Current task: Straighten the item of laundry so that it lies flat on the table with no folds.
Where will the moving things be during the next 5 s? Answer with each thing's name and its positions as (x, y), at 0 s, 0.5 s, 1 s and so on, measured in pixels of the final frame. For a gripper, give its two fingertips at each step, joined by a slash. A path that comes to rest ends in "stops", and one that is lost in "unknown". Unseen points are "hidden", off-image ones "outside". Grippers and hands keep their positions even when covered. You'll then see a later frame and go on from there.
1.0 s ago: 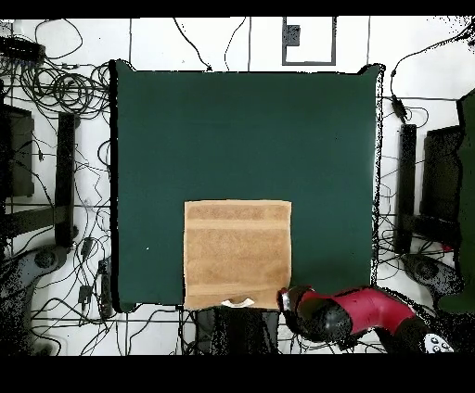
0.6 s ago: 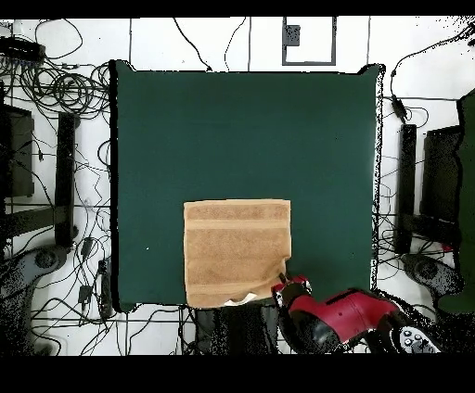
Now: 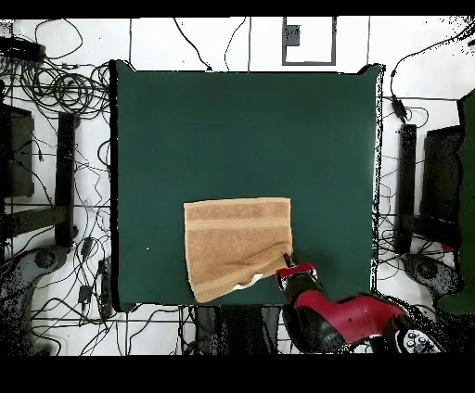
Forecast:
tan towel: (236, 245) (246, 243) (251, 244) (251, 243) (250, 243) (248, 241) (250, 241) (250, 244) (242, 268) (237, 293) (242, 283)
gripper: (289, 255)/(289, 255) (306, 258)/(306, 258) (315, 265)/(315, 265) (311, 254)/(311, 254) (309, 252)/(309, 252) (302, 240)/(302, 240) (312, 250)/(312, 250) (305, 258)/(305, 258) (274, 316)/(274, 316) (257, 355)/(257, 355) (270, 330)/(270, 330)

